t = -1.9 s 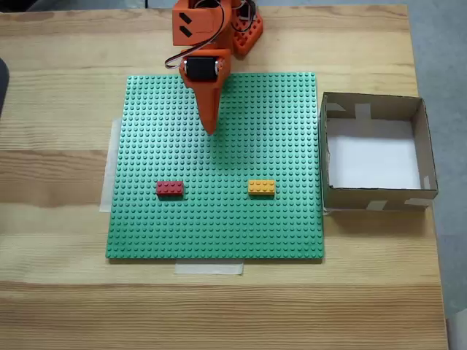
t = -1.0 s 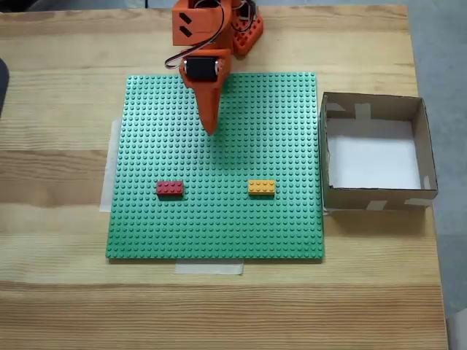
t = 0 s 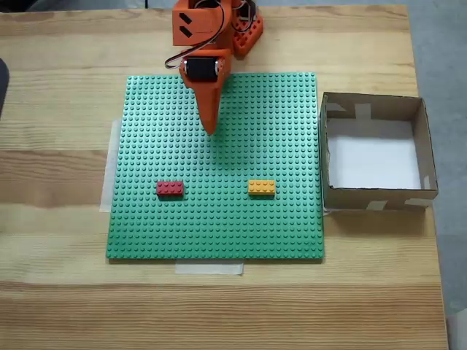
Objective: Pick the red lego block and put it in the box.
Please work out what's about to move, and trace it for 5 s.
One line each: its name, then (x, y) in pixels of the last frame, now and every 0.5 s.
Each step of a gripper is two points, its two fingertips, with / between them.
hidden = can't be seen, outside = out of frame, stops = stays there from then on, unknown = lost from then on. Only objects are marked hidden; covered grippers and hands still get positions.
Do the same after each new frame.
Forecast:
orange gripper: (210, 134)/(210, 131) (210, 134)/(210, 131) (210, 134)/(210, 131) (210, 134)/(210, 131) (210, 134)/(210, 131) (211, 128)/(211, 126) (207, 117)/(207, 115) (192, 112)/(193, 110) (169, 120)/(170, 117) (152, 133)/(155, 128) (145, 155)/(152, 144)

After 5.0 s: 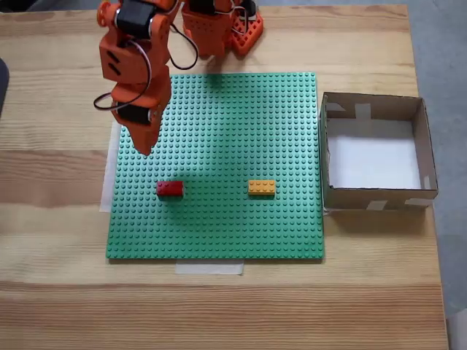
orange gripper: (145, 155)/(152, 144) (142, 175)/(153, 154) (140, 180)/(153, 157) (138, 183)/(150, 160) (145, 187)/(156, 163) (153, 195)/(163, 170) (155, 199)/(163, 174) (154, 200)/(162, 175) (153, 201)/(161, 176) (155, 198)/(161, 178) (156, 193)/(161, 179)

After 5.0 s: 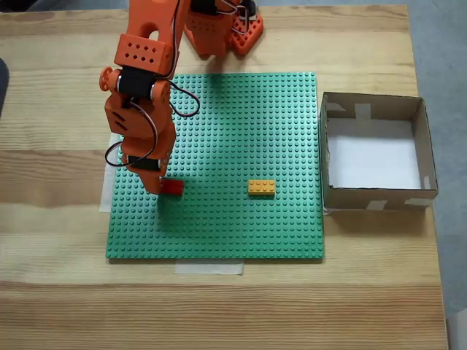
red lego block: (171, 187) (169, 184) (168, 183) (163, 176) (176, 159) (201, 145) (243, 132) (285, 120) (329, 124) (373, 129) (396, 139)
orange gripper: (156, 193)/(161, 179) (155, 190)/(159, 178) (153, 189)/(158, 177) (146, 182)/(151, 170) (161, 165)/(165, 154) (187, 151)/(189, 140) (230, 141)/(230, 131) (273, 131)/(271, 121) (319, 137)/(314, 127) (366, 143)/(358, 132) (390, 153)/(381, 142)

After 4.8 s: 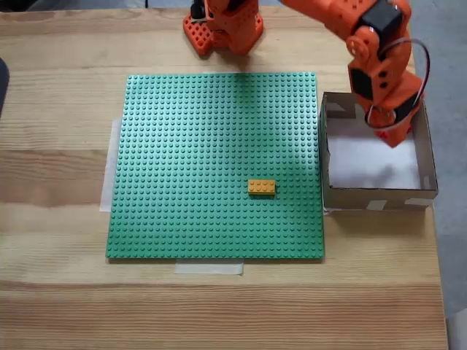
red lego block: (399, 132) (390, 148) (382, 165) stops
orange gripper: (393, 147)/(384, 136) (386, 163)/(377, 151) (378, 179)/(370, 166) (391, 170)/(368, 151) (371, 139)/(351, 129) (308, 136)/(296, 129) (245, 134)/(241, 130) (207, 133)/(208, 130) stops

